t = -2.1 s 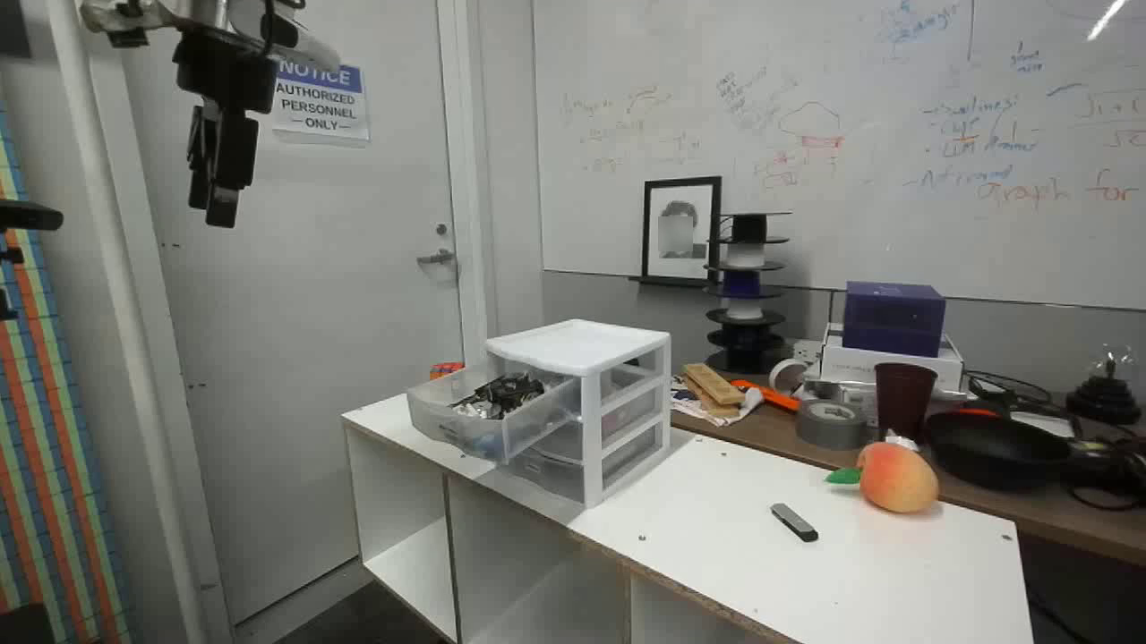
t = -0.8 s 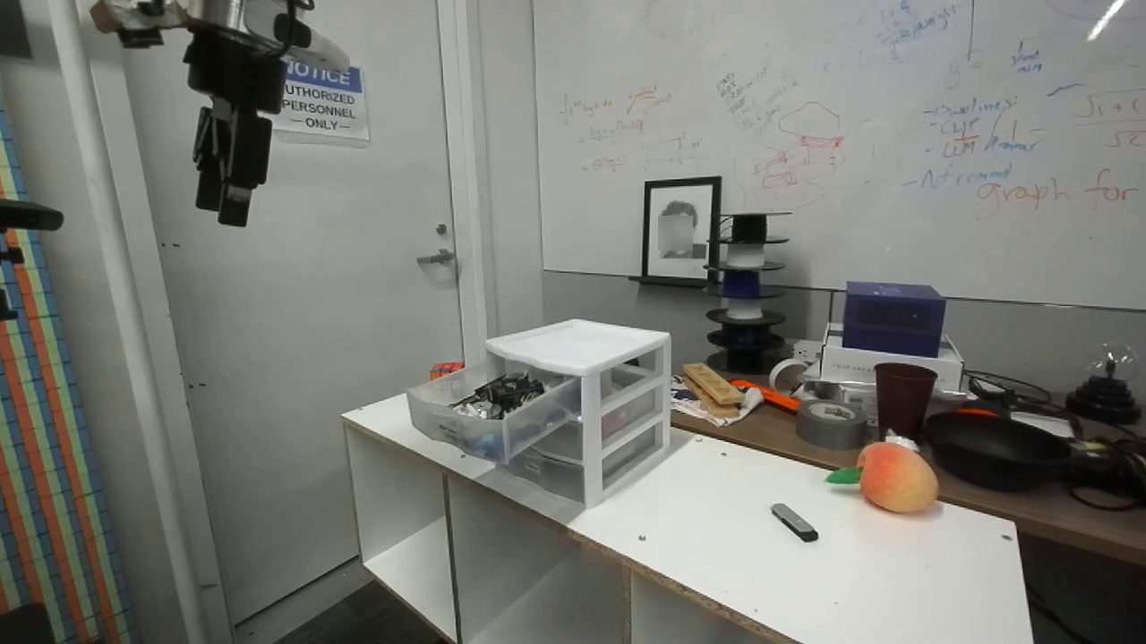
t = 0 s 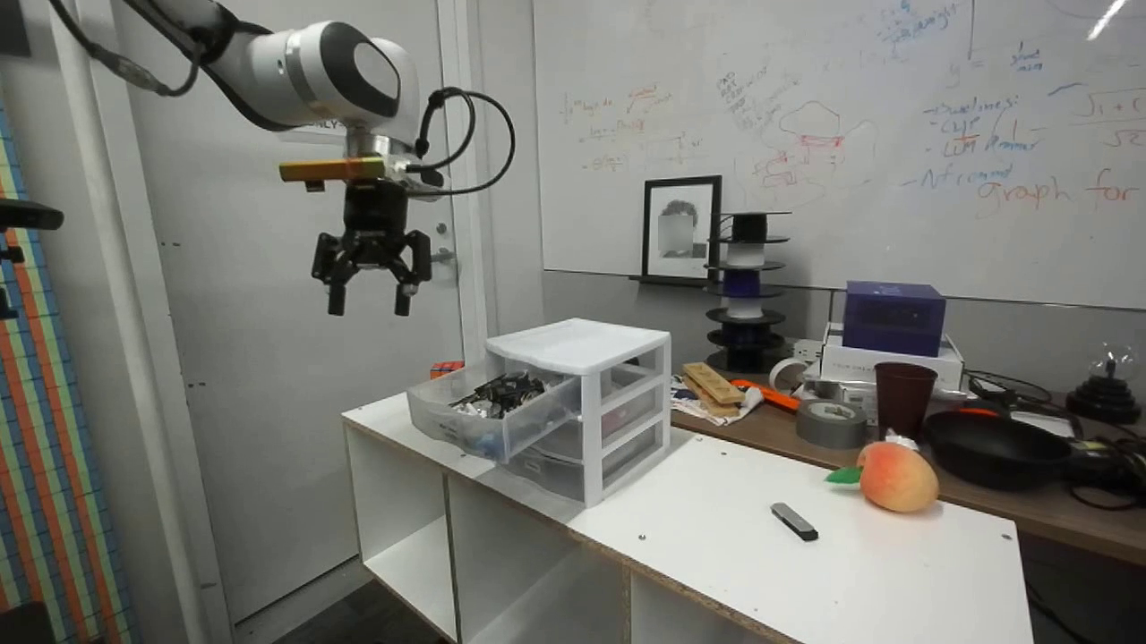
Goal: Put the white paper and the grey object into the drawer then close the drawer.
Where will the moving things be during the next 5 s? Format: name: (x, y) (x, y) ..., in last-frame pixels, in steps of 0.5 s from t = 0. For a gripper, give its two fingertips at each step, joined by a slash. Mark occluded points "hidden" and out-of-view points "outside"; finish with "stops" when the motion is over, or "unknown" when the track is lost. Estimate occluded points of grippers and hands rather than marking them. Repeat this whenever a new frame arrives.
crumpled white paper with green print: hidden hidden hidden hidden hidden hidden hidden (435, 259) (451, 245) (482, 292) (492, 329)
gripper: (401, 315)/(339, 316) (459, 357)/(401, 368) (476, 382)/(423, 390) (468, 407)/(418, 412) (467, 419)/(440, 423) (453, 414)/(449, 414) (439, 357)/(436, 358) (427, 270)/(423, 271) (444, 245)/(439, 246) (477, 296)/(472, 297) (465, 366)/(461, 366)

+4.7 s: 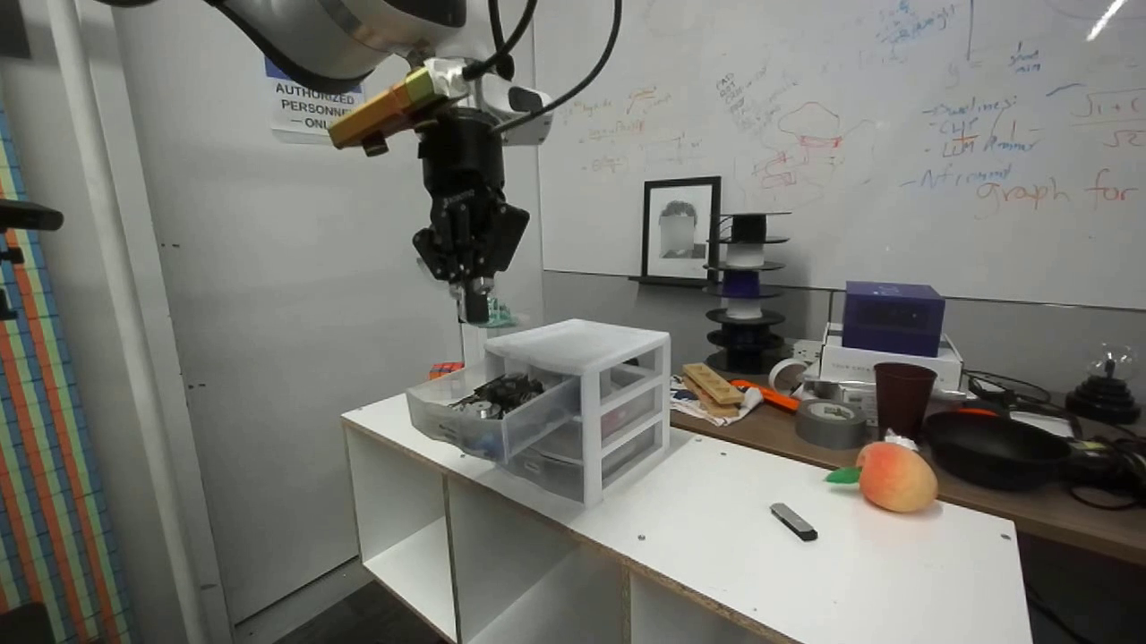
crumpled white paper with green print: (492, 313) (491, 337) (494, 359) (506, 376) (505, 391) stops
gripper: (479, 320)/(474, 321) (466, 376)/(461, 376) (486, 373)/(482, 373) (516, 375)/(500, 377) (511, 319)/(458, 326) (545, 234)/(482, 240) (666, 224)/(598, 223) (729, 251)/(657, 252) (790, 331)/(716, 318) (851, 432)/(792, 381) (849, 524)/(822, 453)

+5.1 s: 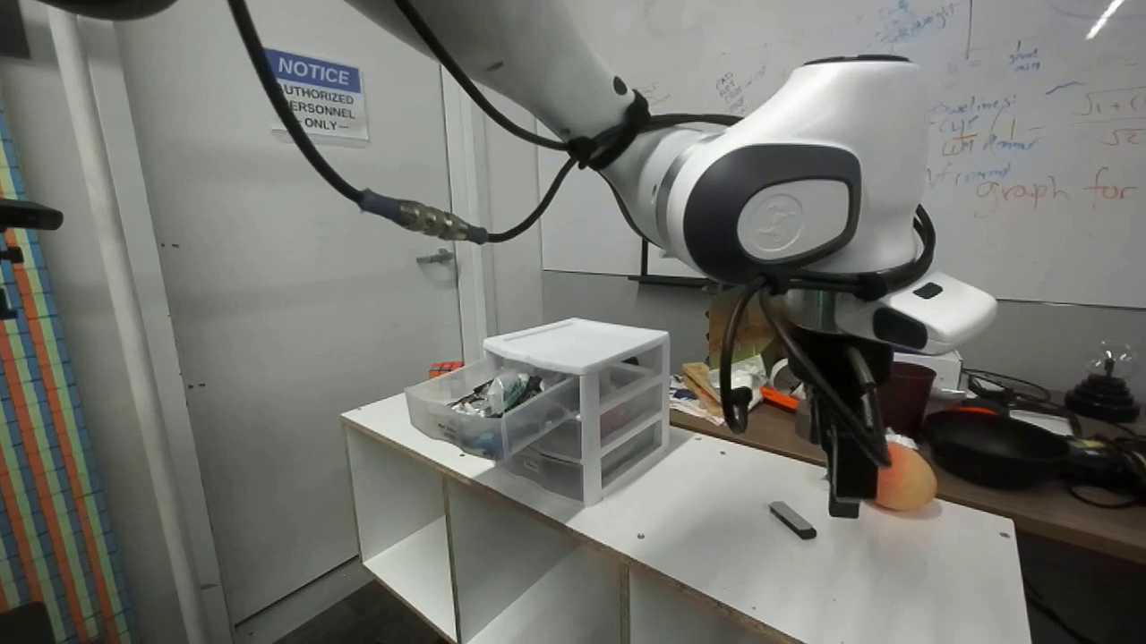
flat grey stick: (793, 521) (793, 521) (793, 521) (793, 521) (794, 520) (795, 513) (748, 454) (687, 387) (573, 291) (470, 225) (485, 252)
gripper: (844, 518)/(822, 450) (810, 504)/(804, 445) (795, 533)/(800, 474) (779, 539)/(786, 481) (781, 552)/(788, 500) (788, 534)/(790, 517) (768, 513)/(770, 499) (681, 398)/(681, 389) (579, 297)/(576, 295) (449, 221)/(446, 223) (488, 261)/(480, 261)

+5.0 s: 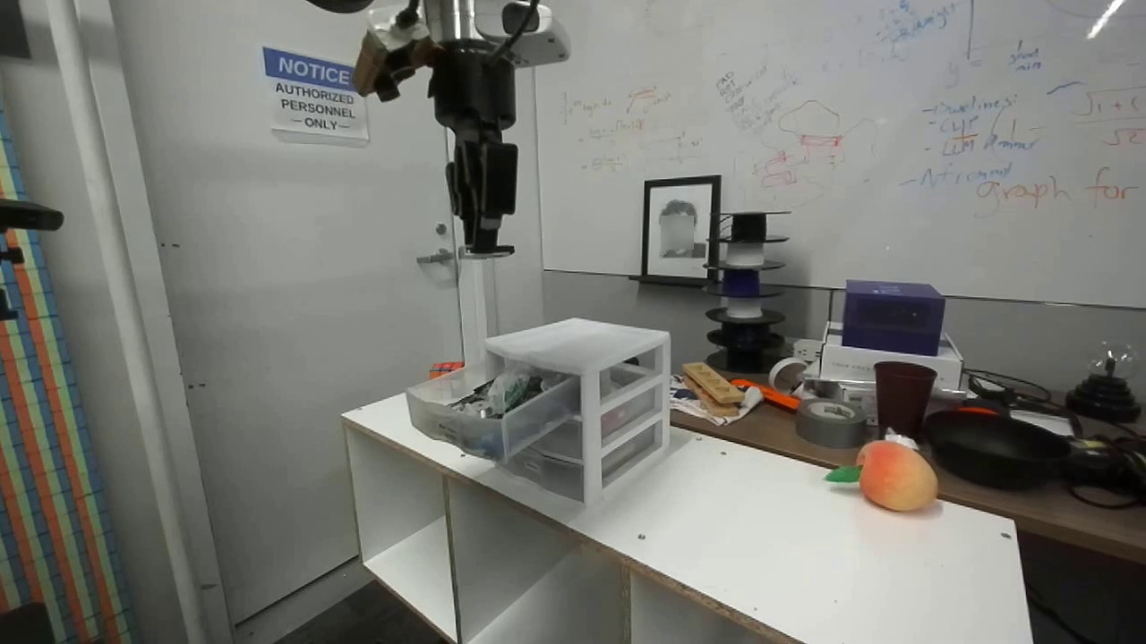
crumpled white paper with green print: (507, 392) (507, 392) (507, 392) (507, 391) (507, 391) (507, 390) (507, 390) (507, 390) (508, 389) (511, 387) (534, 377)
flat grey stick: (485, 252) (507, 319) (482, 374) (469, 390) (470, 396) (471, 399) (471, 399) (471, 399) (471, 399) hidden hidden
clear plastic drawer: (498, 408) (498, 408) (498, 408) (498, 408) (498, 408) (498, 408) (498, 408) (498, 408) (499, 407) (501, 406) (527, 394)
gripper: (488, 261)/(480, 261) (510, 331)/(500, 328) (485, 385)/(475, 382) (486, 388)/(462, 383) (477, 324)/(429, 322) (379, 249)/(328, 256) (324, 315)/(271, 317) (338, 403)/(281, 394) (414, 434)/(349, 419) (440, 456)/(409, 449) (470, 429)/(460, 429)

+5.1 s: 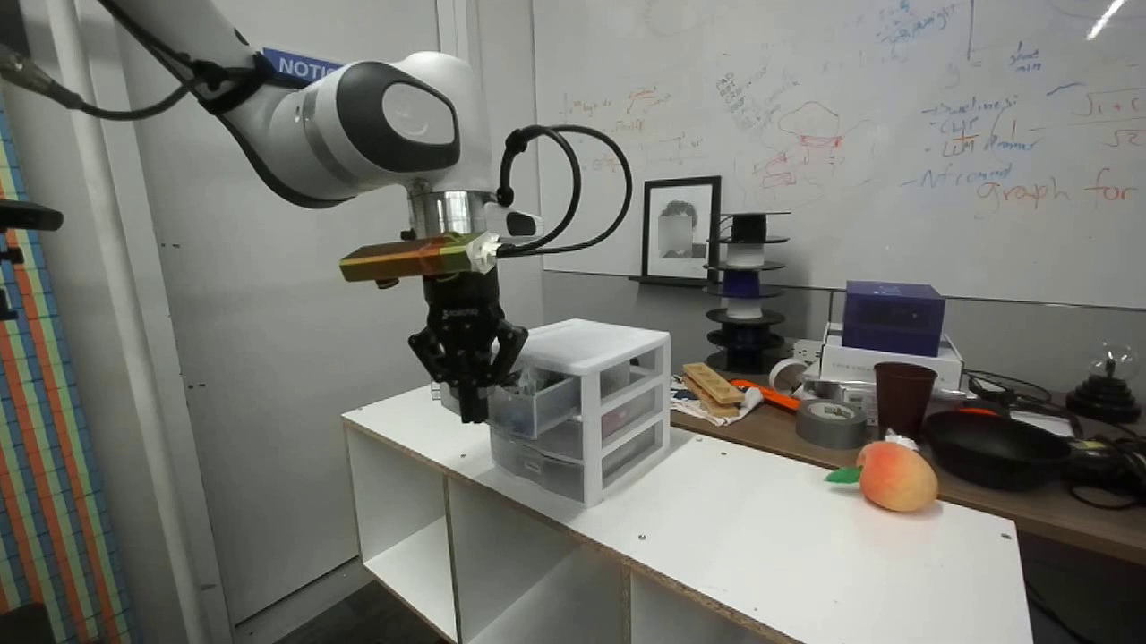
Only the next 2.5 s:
clear plastic drawer: (532, 392) (549, 384) (573, 376) stops
gripper: (480, 423)/(470, 423) (529, 416)/(521, 418) (568, 429)/(561, 429) (576, 428)/(569, 426) (486, 381)/(479, 380) (365, 248)/(359, 249)

